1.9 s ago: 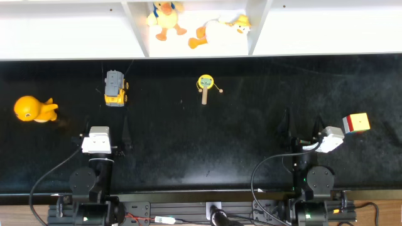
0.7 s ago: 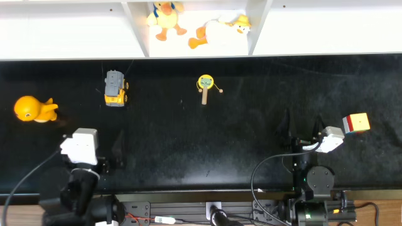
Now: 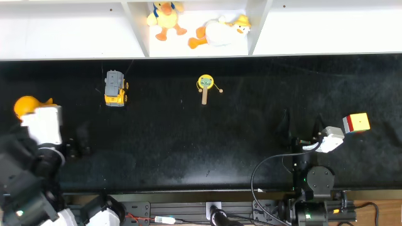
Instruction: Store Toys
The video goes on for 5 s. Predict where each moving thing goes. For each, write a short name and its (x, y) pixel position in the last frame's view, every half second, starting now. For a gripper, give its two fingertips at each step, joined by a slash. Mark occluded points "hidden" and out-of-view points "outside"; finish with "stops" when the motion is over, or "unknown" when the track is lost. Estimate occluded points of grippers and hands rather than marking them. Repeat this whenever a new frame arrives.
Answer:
orange rubber dinosaur toy: (35, 109) (35, 109) (35, 109) (35, 109) (35, 109) (34, 109) (34, 99) (28, 65) (30, 53) (27, 50) (33, 43)
robot's left gripper: (51, 123)/(88, 121) (35, 115)/(69, 112) (5, 129)/(42, 120) (5, 120)/(37, 113) (13, 109)/(45, 105) (28, 108)/(33, 108) (21, 98)/(26, 97) (23, 64)/(27, 64) (20, 51)/(25, 51) (16, 48)/(20, 48) (25, 41)/(29, 41)

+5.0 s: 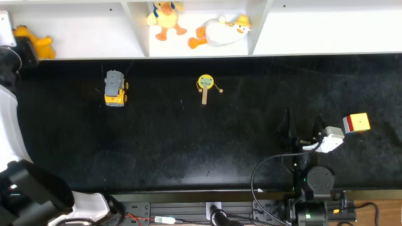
orange rubber dinosaur toy: (33, 43) (37, 41) (39, 38) (38, 36) stops
robot's left gripper: (25, 41)/(29, 41) (30, 39)/(34, 39) (32, 35)/(36, 35) (32, 33)/(35, 33) (34, 30)/(39, 30) (24, 32)/(49, 29) (25, 38)/(57, 33) (24, 42)/(57, 37) (42, 72)/(74, 68) (87, 99)/(118, 100) (101, 94)/(130, 96)

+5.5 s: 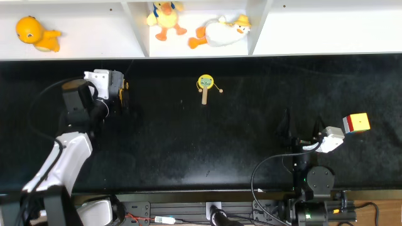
yellow and grey toy truck: (116, 89) (116, 89) (116, 89) (110, 83) (105, 72) (103, 45) (104, 37) stops
robot's left gripper: (102, 91)/(130, 92) (107, 90)/(125, 90) (108, 90)/(123, 90) (101, 87)/(117, 88) (94, 68)/(110, 69) (93, 43)/(109, 43) (91, 38)/(118, 38) (87, 47)/(118, 47) (88, 87)/(121, 89) (109, 97)/(143, 109) (102, 113)/(136, 121)

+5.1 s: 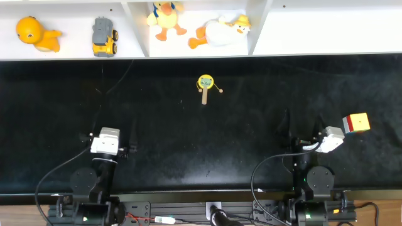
robot's right gripper: (288, 109)/(317, 115) (288, 109)/(317, 115) (288, 109)/(317, 115) (269, 118)/(301, 120) (253, 112)/(286, 105) (219, 114)/(248, 100) (199, 105)/(228, 95) (185, 100)/(213, 92) (183, 106)/(211, 101) (189, 101)/(215, 98) (202, 99)/(206, 99)

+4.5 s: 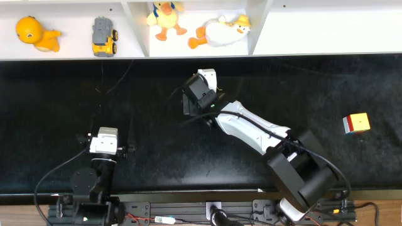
yellow rattle drum with wooden handle: (205, 87) (206, 87) (220, 89) (263, 99) (286, 79) (287, 57) (282, 36) stops
robot's right gripper: (189, 101)/(215, 98) (202, 99)/(206, 99) (219, 105)/(222, 105) (257, 116)/(260, 117) (286, 97)/(290, 97) (283, 63)/(286, 63) (279, 46)/(282, 45) (281, 44)/(284, 44) (279, 44)/(285, 44) (277, 49)/(283, 49) (289, 108)/(299, 109)

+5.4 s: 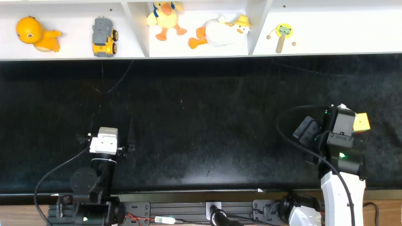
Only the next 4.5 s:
Rubik's cube: (356, 123) (356, 123) (356, 123) (356, 123) (356, 123) (356, 123) (356, 123) (356, 123) (355, 121) (351, 102)
robot's right gripper: (305, 125)/(332, 141) (305, 126)/(334, 142) (308, 118)/(340, 131) (331, 127)/(367, 134) (343, 130)/(378, 134) (355, 135)/(391, 132) (347, 131)/(380, 130) (346, 127)/(374, 127) (349, 124)/(365, 125) (339, 107)/(354, 107)

